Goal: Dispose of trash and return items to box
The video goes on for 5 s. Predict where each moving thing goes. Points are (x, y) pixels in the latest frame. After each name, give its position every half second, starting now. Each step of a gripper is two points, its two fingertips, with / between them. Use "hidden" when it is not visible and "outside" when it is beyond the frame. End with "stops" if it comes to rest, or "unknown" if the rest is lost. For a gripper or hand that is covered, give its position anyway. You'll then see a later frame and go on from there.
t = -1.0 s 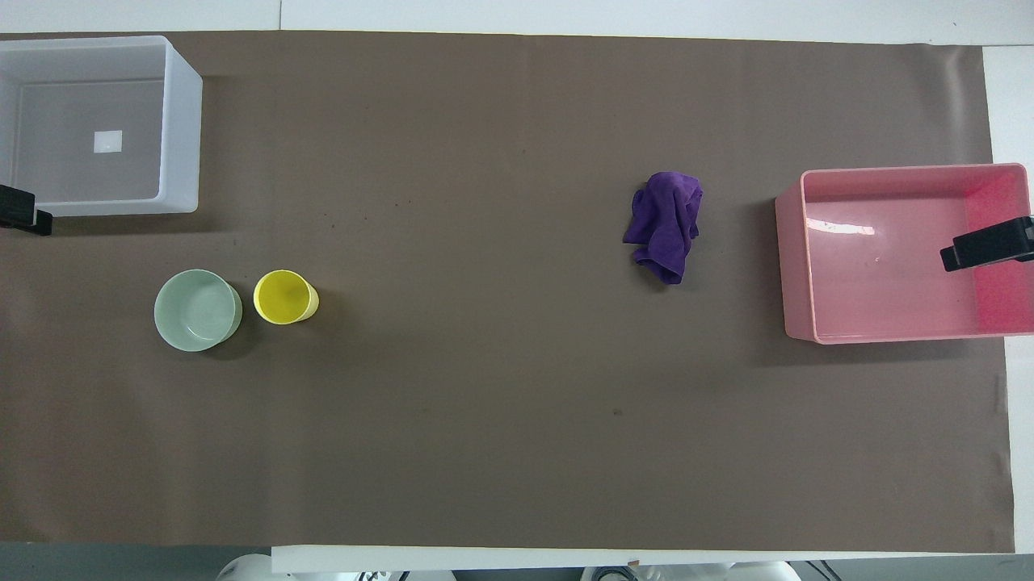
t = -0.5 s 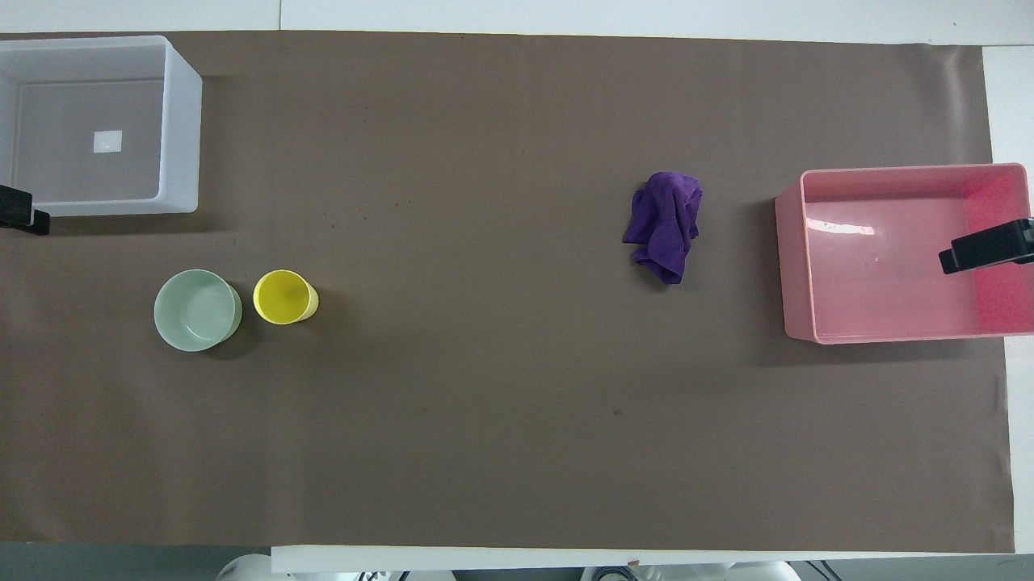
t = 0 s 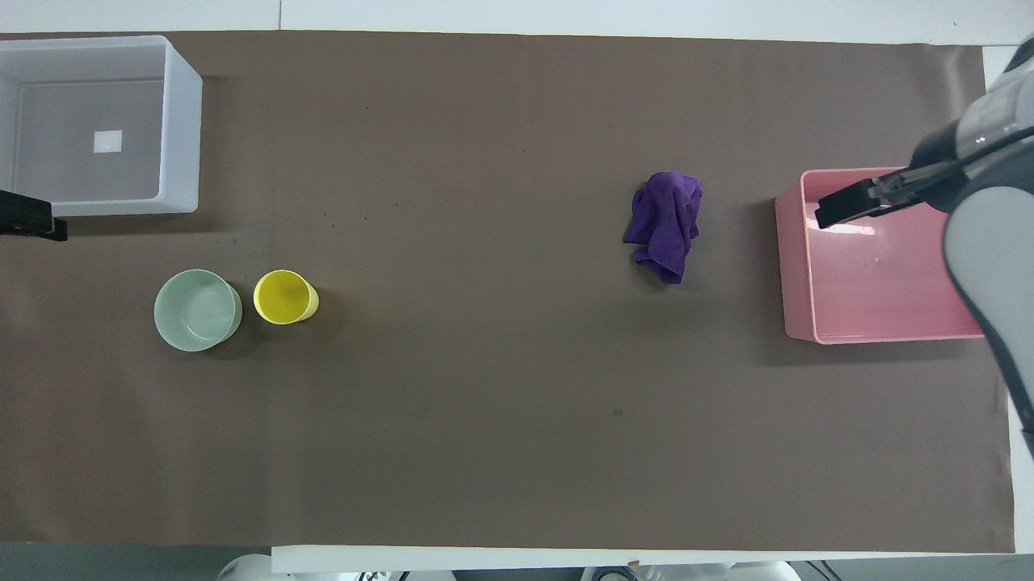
pale green bowl: (197, 310) (197, 310) (197, 310) (205, 308) (205, 297) (129, 240) (76, 135) (119, 134) stops
purple cloth: (664, 224) (664, 224) (664, 224) (667, 223) (709, 215) (865, 232) (926, 274) (884, 276) (866, 280) stops
robot's left gripper: (57, 231)/outside (160, 266)/(92, 280) (190, 293)/(130, 308) (191, 307)/(163, 314) (170, 308)/(169, 308) (88, 257)/(86, 257) (35, 154)/(33, 155) (87, 152)/(86, 153) (86, 145)/(74, 152) (78, 119)/(36, 145) (91, 149)/(22, 174)
robot's right gripper: (897, 201)/(822, 218) (750, 184)/(688, 198) (703, 206)/(650, 218) (678, 221)/(660, 225) (702, 211)/(696, 212) (860, 227)/(853, 228) (933, 271)/(927, 271) (894, 272)/(885, 272) (922, 254)/(869, 260) (906, 227)/(840, 232) (942, 234)/(866, 237)

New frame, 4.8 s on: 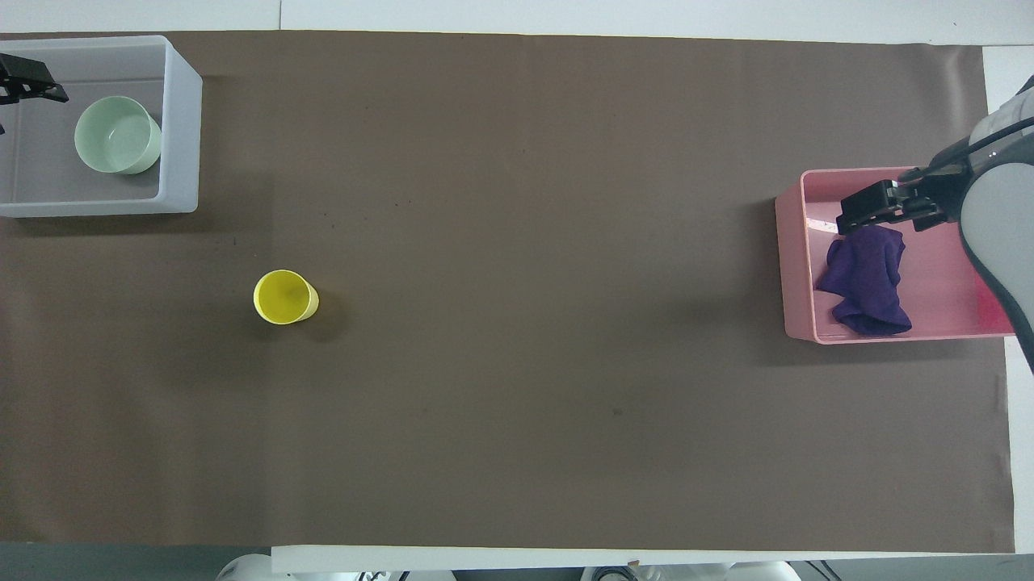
yellow cup: (286, 297) (286, 297) (286, 297) (277, 286) (182, 218) (72, 142) (92, 139) (99, 141) stops
robot's left gripper: (55, 102)/outside (232, 253)/(164, 264) (271, 293)/(215, 301) (252, 299)/(250, 300) (177, 231)/(175, 231) outside (62, 148)/(60, 149) (87, 135)/(71, 145) (96, 114)/(34, 137) (83, 186)/(4, 201) unknown
robot's right gripper: (918, 224)/(846, 227) (1000, 254)/(916, 266) outside/(951, 269) (1030, 250)/(942, 266) stops

